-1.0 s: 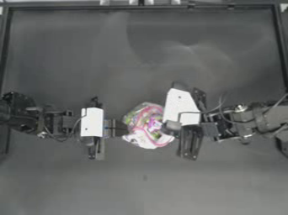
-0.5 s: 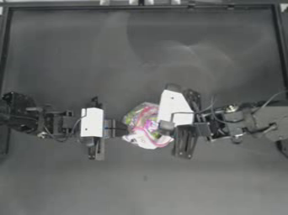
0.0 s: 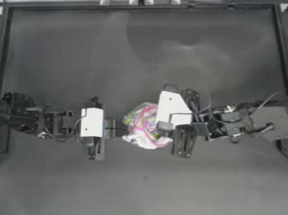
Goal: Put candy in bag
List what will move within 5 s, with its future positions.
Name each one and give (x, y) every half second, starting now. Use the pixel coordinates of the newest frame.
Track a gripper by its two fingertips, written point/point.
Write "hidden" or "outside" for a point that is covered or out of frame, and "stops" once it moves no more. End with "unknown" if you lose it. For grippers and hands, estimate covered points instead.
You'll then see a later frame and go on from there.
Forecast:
left gripper: (132, 128)/(132, 131) (132, 128)/(132, 131) (132, 128)/(132, 131) (132, 128)/(132, 130) (130, 126)/(130, 129) (126, 125)/(126, 127) (119, 122)/(119, 125) (115, 122)/(115, 124) (113, 123)/(113, 125) (113, 120)/(113, 126) (113, 114)/(113, 131)
right gripper: (158, 114)/(154, 131) (160, 111)/(156, 128) (165, 106)/(161, 123) (174, 103)/(170, 121) (176, 105)/(172, 123) (180, 106)/(176, 124) (183, 106)/(179, 125) stops

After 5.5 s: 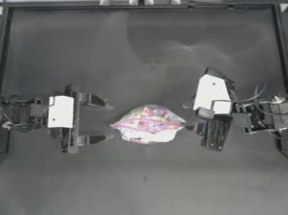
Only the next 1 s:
left gripper: (114, 108)/(113, 136) (102, 106)/(101, 134) (89, 100)/(87, 130)
right gripper: (183, 106)/(179, 125) (184, 103)/(181, 125) (193, 105)/(191, 125)

